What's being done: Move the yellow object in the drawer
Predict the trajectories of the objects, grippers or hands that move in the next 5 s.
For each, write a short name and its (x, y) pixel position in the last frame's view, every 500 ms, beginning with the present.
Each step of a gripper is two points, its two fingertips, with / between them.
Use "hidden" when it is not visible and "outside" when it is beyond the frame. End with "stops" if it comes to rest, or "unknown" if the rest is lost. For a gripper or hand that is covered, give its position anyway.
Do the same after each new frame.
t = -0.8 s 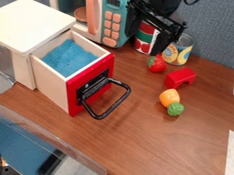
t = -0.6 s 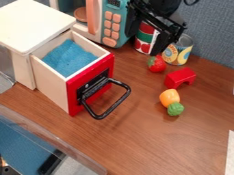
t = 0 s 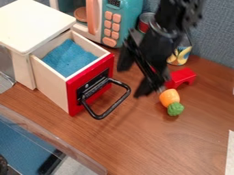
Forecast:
yellow toy pineapple with green top: (171, 102) (171, 102) (171, 102) (171, 102) (171, 102) (171, 102) (171, 102) (171, 101) (170, 99) (169, 97) (169, 78)
black robot gripper: (120, 70)/(136, 96) (135, 87)/(154, 113) (139, 87)/(154, 110) (146, 78)/(160, 98) (161, 72)/(175, 94) (163, 76)/(177, 97) (158, 80)/(172, 101) (164, 85)/(177, 107) (166, 87)/(179, 109) (163, 87)/(176, 107) (165, 69)/(177, 86)

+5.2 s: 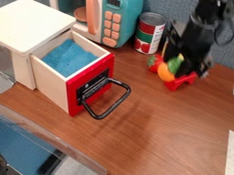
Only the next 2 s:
yellow toy pineapple with green top: (169, 69) (135, 42) (85, 38) (68, 45) (65, 52)
black robot gripper: (166, 60)/(178, 76) (130, 33)/(143, 48) (82, 28)/(94, 45) (64, 35)/(76, 51) (60, 43)/(71, 57)

